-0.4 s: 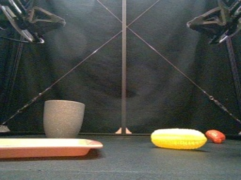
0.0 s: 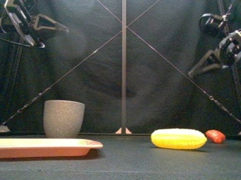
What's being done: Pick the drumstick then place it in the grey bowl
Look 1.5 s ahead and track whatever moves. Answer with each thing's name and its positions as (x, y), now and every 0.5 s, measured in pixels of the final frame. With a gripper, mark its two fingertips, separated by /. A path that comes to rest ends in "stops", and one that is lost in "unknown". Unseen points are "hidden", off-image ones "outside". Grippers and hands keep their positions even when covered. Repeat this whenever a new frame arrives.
left gripper: (69, 30)/(67, 32) (67, 38)/(66, 40) (67, 37)/(66, 38) (67, 35)/(66, 37)
right gripper: (189, 75)/(191, 77) (209, 107)/(210, 106) (216, 121)/(225, 123) (202, 125)/(226, 133)

